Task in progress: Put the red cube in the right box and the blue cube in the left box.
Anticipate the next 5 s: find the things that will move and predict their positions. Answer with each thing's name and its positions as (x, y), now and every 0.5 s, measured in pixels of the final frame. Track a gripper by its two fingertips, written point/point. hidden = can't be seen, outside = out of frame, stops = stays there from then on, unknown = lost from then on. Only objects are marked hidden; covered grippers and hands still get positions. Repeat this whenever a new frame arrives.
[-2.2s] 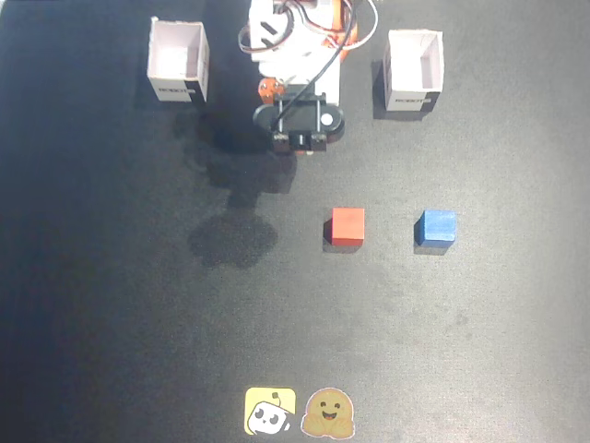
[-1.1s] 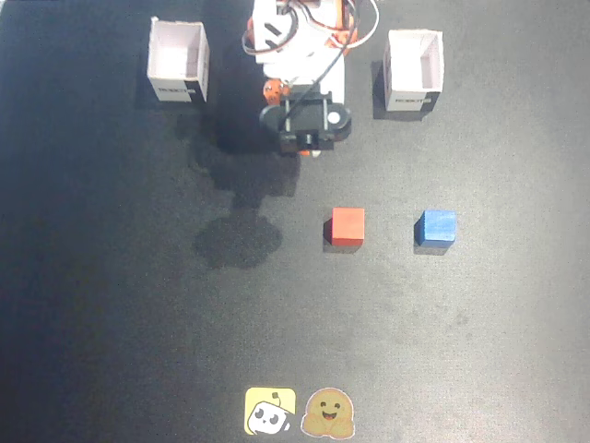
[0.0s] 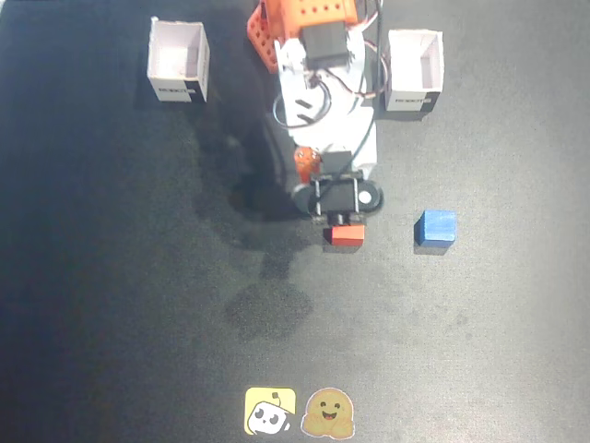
red cube: (348, 227) hidden hidden (348, 227) (348, 227) (339, 226) (285, 214) (193, 171) (154, 114) (151, 65) (164, 50)
gripper: (346, 206)/(323, 206) (361, 220)/(322, 222) (364, 223)/(322, 224) (369, 231)/(326, 232) (369, 239)/(338, 239) (365, 226)/(339, 227) (309, 227)/(282, 225) (209, 195)/(185, 182) (165, 137)/(146, 118) (153, 87)/(140, 64) (166, 61)/(159, 37)

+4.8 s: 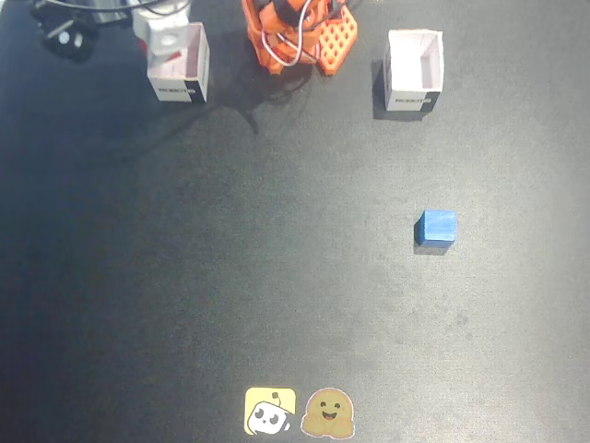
red cube: (160, 45) (170, 57) (176, 65) hidden (176, 65) stops
gripper: (157, 66)/(148, 42) (165, 61)/(158, 35) (161, 65)/(159, 60) (183, 122)/(183, 122) (256, 148)/(256, 148) (318, 152)/(318, 152) (357, 180)/(357, 180) (395, 198)/(395, 198) (420, 219)/(407, 221) (436, 236)/(409, 238) (451, 227)/(417, 230)

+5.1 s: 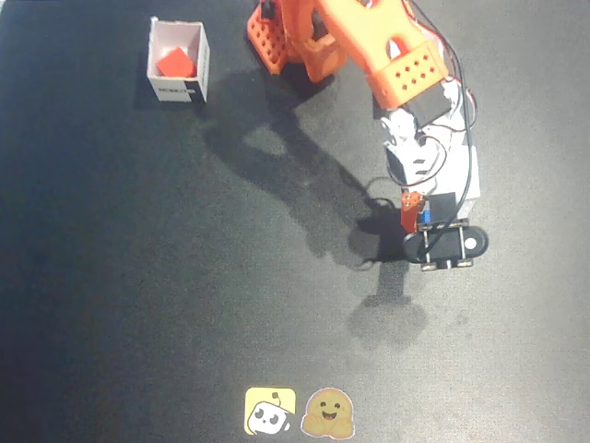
blue cube: (437, 228) (437, 227) (429, 225) (416, 224) (422, 190) (434, 148) (443, 105) (438, 74) (430, 66) (432, 64) (426, 66)
gripper: (453, 226)/(418, 229) (459, 227)/(423, 229) (457, 229)/(431, 230) (433, 229)/(407, 229) (416, 205)/(390, 207) (436, 162)/(409, 170) (453, 103)/(429, 115) (439, 68)/(417, 82) (431, 60)/(409, 75) (434, 58)/(414, 75) (441, 50)/(417, 71)

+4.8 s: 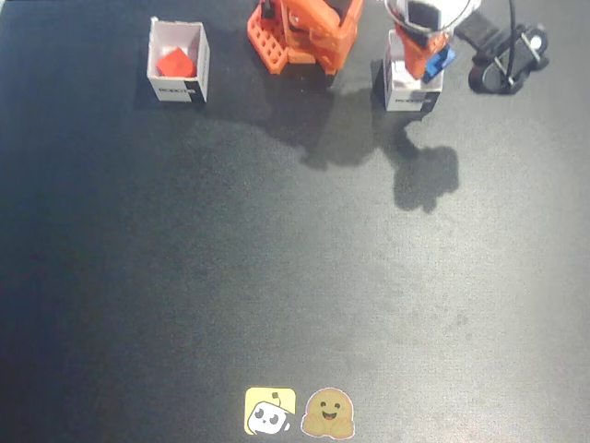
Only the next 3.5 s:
blue cube: (435, 61) (413, 74) stops
gripper: (438, 55)/(417, 72) (439, 51)/(422, 66) (428, 74)/(428, 74) (379, 139)/(379, 139) (322, 152)/(322, 152) (318, 149)/(318, 149) (297, 152)/(297, 152) (297, 152)/(297, 152)

